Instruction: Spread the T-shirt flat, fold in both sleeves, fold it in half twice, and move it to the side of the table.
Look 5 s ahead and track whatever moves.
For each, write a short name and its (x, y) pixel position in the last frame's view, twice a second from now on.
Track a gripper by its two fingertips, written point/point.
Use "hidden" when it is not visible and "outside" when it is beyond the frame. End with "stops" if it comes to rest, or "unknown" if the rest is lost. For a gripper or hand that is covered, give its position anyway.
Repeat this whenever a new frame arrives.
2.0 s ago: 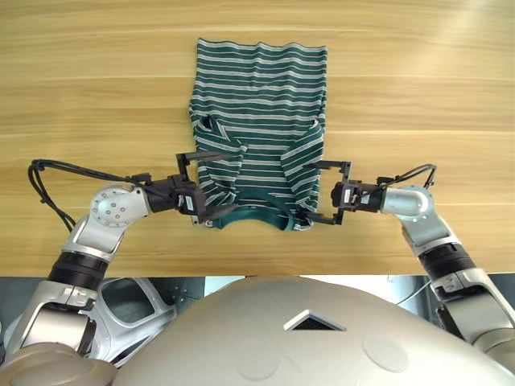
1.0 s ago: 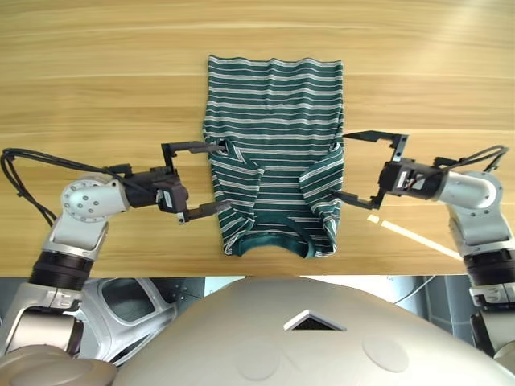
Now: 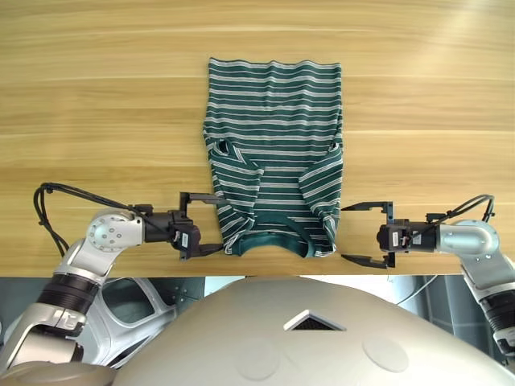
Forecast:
green striped T-shirt: (274, 154) (274, 154) (274, 154) (274, 154) (274, 154) (273, 173) (270, 169) (268, 148) (265, 132) (263, 128) (259, 123)
left gripper: (229, 201)/(225, 246) (228, 216)/(226, 247) (227, 226)/(226, 246) (227, 230)/(226, 243) (226, 233)/(226, 239) (224, 250)/(223, 256) (218, 208)/(218, 214) (210, 124)/(211, 131) (203, 92)/(206, 98) (205, 100)/(207, 105) (192, 94)/(200, 101)
right gripper: (340, 209)/(340, 256) (330, 213)/(330, 252) (325, 217)/(326, 247) (328, 221)/(329, 240) (332, 225)/(332, 233) (343, 241)/(343, 247) (343, 196)/(342, 202) (333, 109)/(331, 115) (322, 72)/(319, 77) (303, 84)/(299, 89) (329, 71)/(317, 79)

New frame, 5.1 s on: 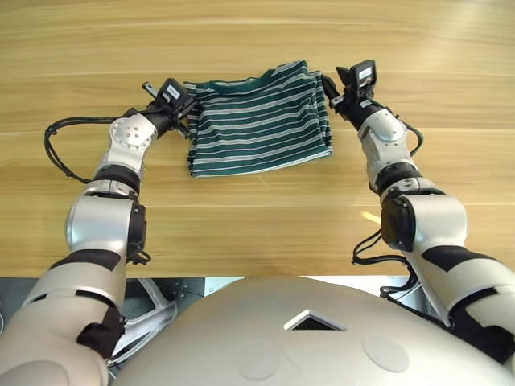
green striped T-shirt: (258, 122) (258, 122) (257, 122) (245, 134) (246, 133) (245, 143) (229, 201) (229, 197) (232, 176) (235, 155) (237, 142)
left gripper: (188, 92)/(198, 100) (92, 0)/(118, 0) (121, 10)/(141, 10) (123, 16)/(143, 16) (128, 18)/(149, 18) (138, 22)/(158, 23) (141, 26)/(161, 28) (144, 33)/(164, 34) (145, 36)/(165, 37) (146, 38)/(165, 40) (147, 41)/(167, 42)
right gripper: (337, 67)/(322, 75) (362, 67)/(329, 84) (346, 96)/(321, 140) (299, 175)/(296, 227) (273, 96)/(263, 156) (282, 83)/(277, 131) (250, 162)/(255, 212) (223, 160)/(236, 205) (234, 131)/(226, 173) (244, 101)/(217, 141) (239, 57)/(206, 107)

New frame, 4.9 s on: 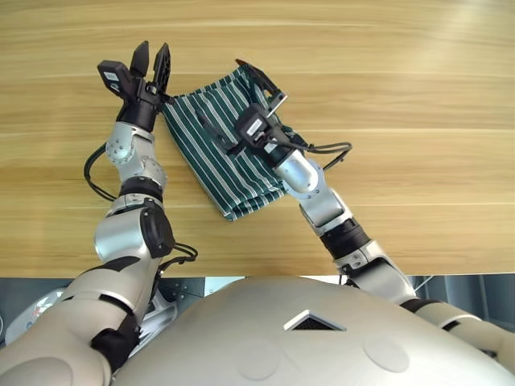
green striped T-shirt: (237, 142) (237, 142) (258, 137) (260, 151) (261, 156) (261, 156) (261, 156) (261, 156) (261, 156) (261, 157) (261, 164)
left gripper: (146, 40)/(167, 42) (150, 43)/(170, 45) (158, 44)/(177, 46) (157, 46)/(176, 48) (168, 74)/(183, 85) (187, 120)/(194, 145) (205, 166)/(205, 205) (213, 178)/(209, 216) (216, 186)/(212, 215) (218, 203)/(216, 214) (223, 216)/(221, 223)
right gripper: (236, 60)/(196, 110) (251, 49)/(250, 96) (286, 60)/(272, 108) (316, 81)/(284, 122) (326, 110)/(295, 150) (322, 144)/(305, 187) (319, 179)/(315, 224) (304, 187)/(306, 231) (294, 192)/(297, 230) (294, 200)/(296, 227) (300, 208)/(302, 226)

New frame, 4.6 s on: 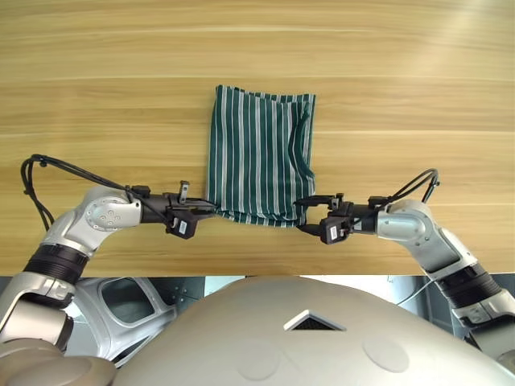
green striped T-shirt: (261, 157) (261, 165) (261, 174) (267, 187) (268, 183) (267, 169) (268, 156) (259, 152) (269, 148) (264, 141) (264, 141)
left gripper: (218, 206)/(216, 214) (224, 218)/(223, 226) (230, 231)/(229, 237) (226, 237)/(225, 243) (219, 220)/(218, 225) (219, 171)/(219, 177) (226, 121)/(226, 127) (229, 117)/(230, 123) (229, 115)/(233, 127) (182, 93)/(200, 91) (146, 69)/(150, 65)
right gripper: (294, 202)/(296, 227) (302, 209)/(303, 226) (310, 216)/(310, 225) (319, 236)/(320, 243) (325, 217)/(326, 225) (325, 168)/(324, 174) (323, 128)/(322, 133) (305, 134)/(303, 140) (323, 115)/(315, 128) (362, 96)/(338, 101) (350, 22)/(318, 55)

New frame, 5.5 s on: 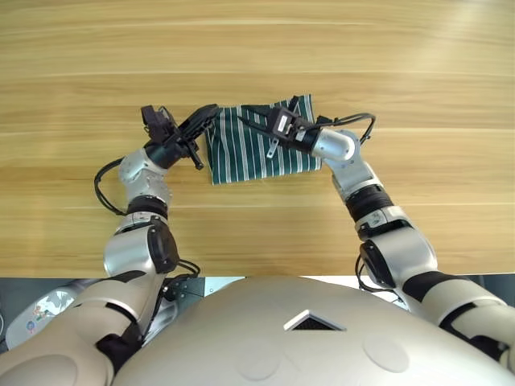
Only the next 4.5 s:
green striped T-shirt: (264, 141) (264, 141) (263, 141) (271, 133) (329, 126) (442, 139) (464, 142) stops
left gripper: (217, 105)/(221, 109) (227, 125)/(228, 131) (223, 123)/(223, 128) (197, 107)/(197, 111) (147, 88)/(150, 89) (122, 106)/(126, 104) (123, 106)/(126, 104) (129, 102)/(131, 100) (133, 98)/(136, 97) (137, 95)/(140, 93)
right gripper: (242, 106)/(237, 117) (241, 133)/(241, 137) (238, 134)/(238, 138) (246, 126)/(245, 130) (325, 104)/(323, 107) (481, 87)/(478, 90) (381, 71)/(378, 73) (326, 69)/(322, 71) (341, 76)/(337, 77) (357, 83)/(353, 84)

